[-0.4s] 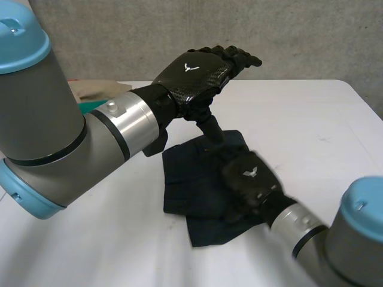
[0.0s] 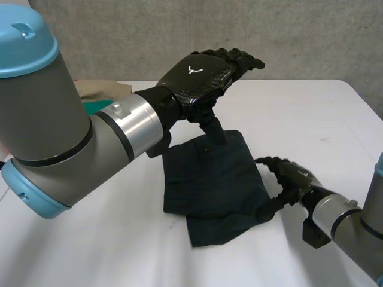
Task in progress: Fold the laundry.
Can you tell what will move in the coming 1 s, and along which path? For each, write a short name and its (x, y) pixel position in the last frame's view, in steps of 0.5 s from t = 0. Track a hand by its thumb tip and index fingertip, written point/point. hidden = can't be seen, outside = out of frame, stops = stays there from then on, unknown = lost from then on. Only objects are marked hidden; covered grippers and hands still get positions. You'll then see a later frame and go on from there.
dark folded shorts: (212, 188) (208, 186) (308, 117)
left robot hand: (223, 142)/(263, 66) (219, 144)/(258, 71) (222, 134)/(260, 54)
right robot hand: (260, 216)/(256, 161) (244, 200)/(236, 172) (336, 121)/(331, 106)

